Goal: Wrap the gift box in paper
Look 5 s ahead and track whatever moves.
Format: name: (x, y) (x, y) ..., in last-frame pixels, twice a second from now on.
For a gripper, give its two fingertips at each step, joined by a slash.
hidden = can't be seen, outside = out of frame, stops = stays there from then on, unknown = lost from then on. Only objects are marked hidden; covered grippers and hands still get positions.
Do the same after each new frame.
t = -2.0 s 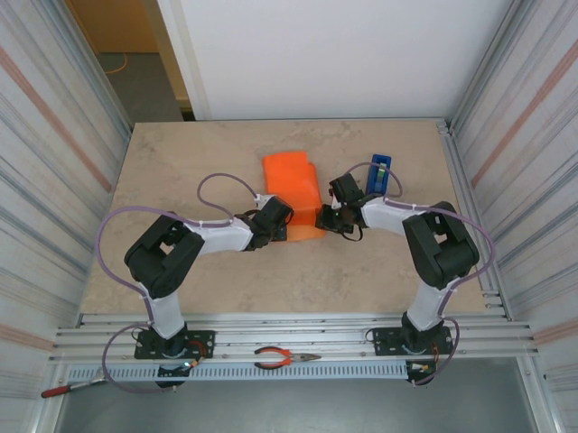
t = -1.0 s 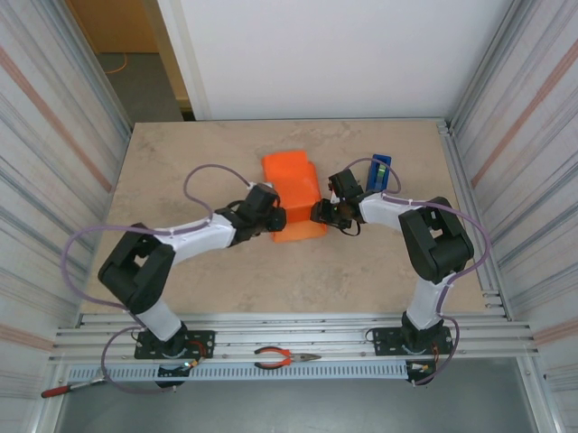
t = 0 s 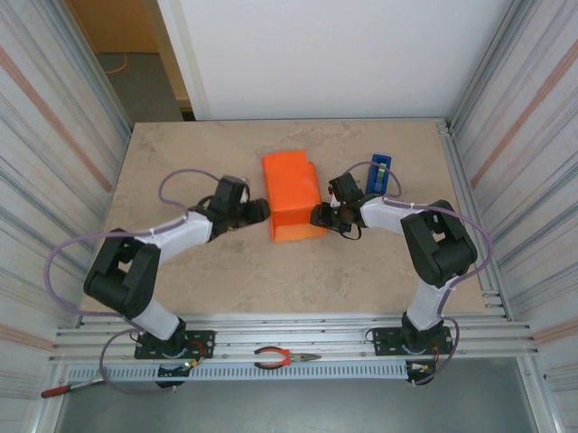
robot's left gripper: (252, 213)/(267, 209) (262, 225)/(276, 222) (259, 226)/(272, 223) (259, 226)/(271, 224) (259, 225)/(272, 223) (260, 225)/(272, 223) (260, 225)/(271, 223) (260, 225)/(275, 224) (261, 226)/(276, 224) (265, 225)/(271, 224) (266, 227)/(274, 226)

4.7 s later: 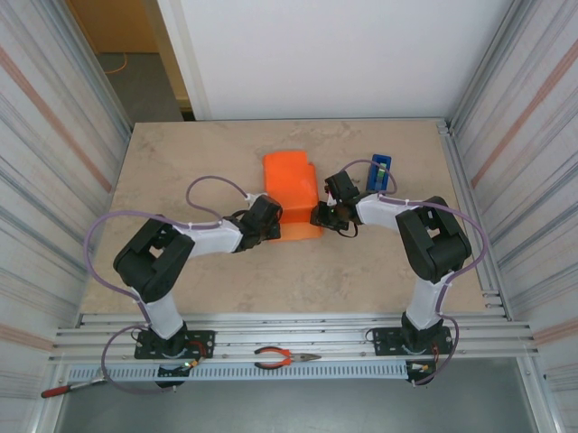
robot's left gripper: (269, 225)/(271, 225) (267, 230)/(271, 229) (263, 231)/(275, 230) (266, 221)/(279, 220) (265, 223)/(278, 221) (259, 193)/(276, 194) (269, 194)/(284, 206) (274, 198)/(286, 213) stops
robot's right gripper: (314, 220)/(322, 222) (314, 222)/(322, 223) (318, 224)/(329, 226) (313, 223)/(333, 226) (314, 216)/(330, 219) (315, 212)/(332, 216) (322, 216)/(338, 221) (327, 214)/(342, 219) (323, 223)/(335, 227) (317, 222)/(325, 224) (317, 221)/(325, 224)

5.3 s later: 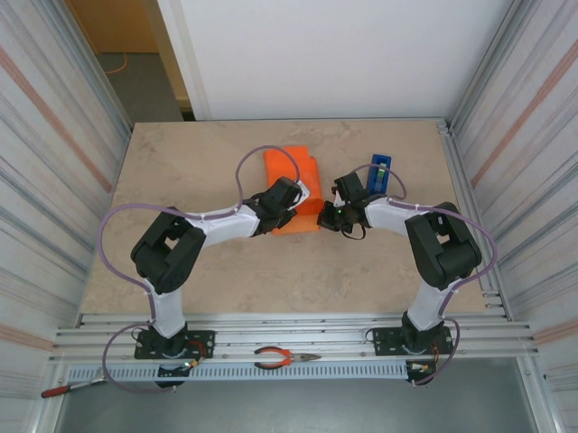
robot's left gripper: (276, 195)/(287, 208) (277, 195)/(287, 208) (279, 196)/(289, 209) (279, 196)/(289, 209) (279, 196)/(289, 209) (279, 197)/(289, 209) (280, 197)/(289, 209) (283, 198)/(293, 211) (266, 180)/(282, 187) (263, 185)/(279, 188) (267, 189)/(282, 192)
robot's right gripper: (319, 222)/(319, 222) (314, 217)/(314, 218) (305, 214)/(306, 215) (308, 213)/(317, 219) (319, 215)/(320, 215) (312, 219)/(312, 219) (316, 212)/(316, 212) (315, 218)/(316, 218) (314, 216)/(315, 216) (332, 216)/(333, 216) (319, 212)/(319, 212)

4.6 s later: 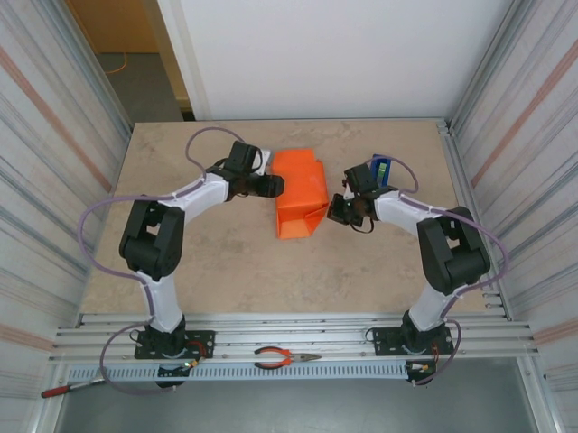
robot's left gripper: (265, 185)/(281, 187) (268, 189)/(282, 192) (269, 190)/(283, 192) (269, 190)/(283, 193) (270, 191)/(284, 193) (266, 182)/(281, 184) (246, 196)/(260, 194) (250, 220)/(258, 218) (264, 228)/(271, 226) (257, 230)/(264, 229) (256, 228)/(263, 227)
robot's right gripper: (330, 215)/(330, 215) (320, 216)/(320, 216) (310, 222)/(311, 222) (308, 226)/(308, 226) (305, 217)/(306, 217) (319, 219)/(320, 219) (321, 218)/(322, 218) (307, 221)/(308, 221) stops

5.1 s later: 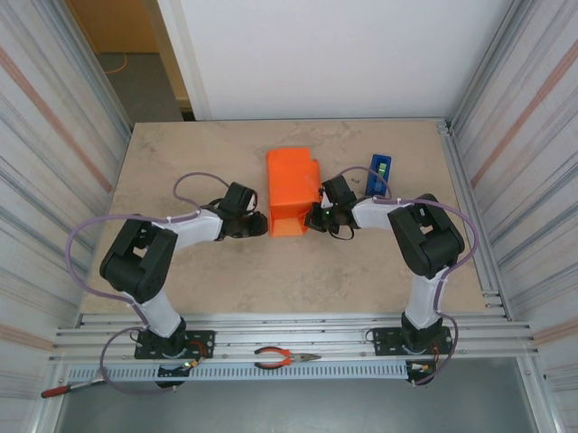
robot's left gripper: (258, 227)/(265, 226) (268, 228)/(275, 227) (271, 221)/(279, 221) (260, 226)/(273, 225) (268, 229)/(276, 229) (264, 228)/(271, 227) (266, 218)/(268, 218) (247, 217)/(250, 217) (256, 225)/(257, 225) (271, 225)/(271, 225) (277, 222)/(277, 222)

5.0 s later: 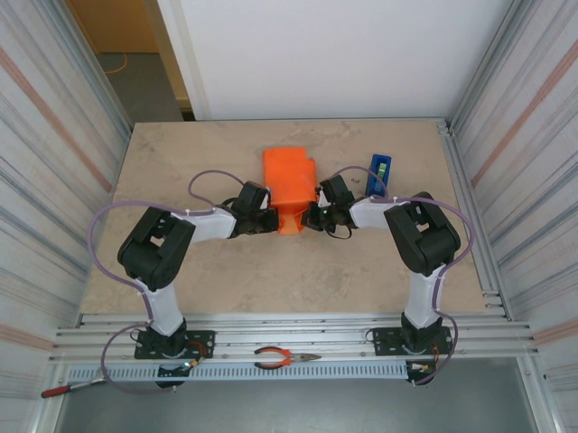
robot's left gripper: (277, 222)/(277, 222) (282, 216)/(282, 216) (287, 215)/(288, 215) (286, 211)/(289, 211) (268, 212)/(269, 212) (273, 223)/(274, 223) (278, 218)/(279, 218) (288, 212)/(288, 212) (289, 212)/(289, 212) (256, 197)/(263, 195) (259, 171)/(272, 167)
robot's right gripper: (302, 222)/(302, 223) (302, 222)/(302, 223) (302, 222)/(302, 223) (302, 222)/(302, 222) (309, 225)/(309, 225) (309, 224)/(310, 225) (303, 224)/(303, 224) (302, 223)/(302, 223) (302, 222)/(303, 222) (307, 221)/(308, 221) (319, 169)/(333, 178)

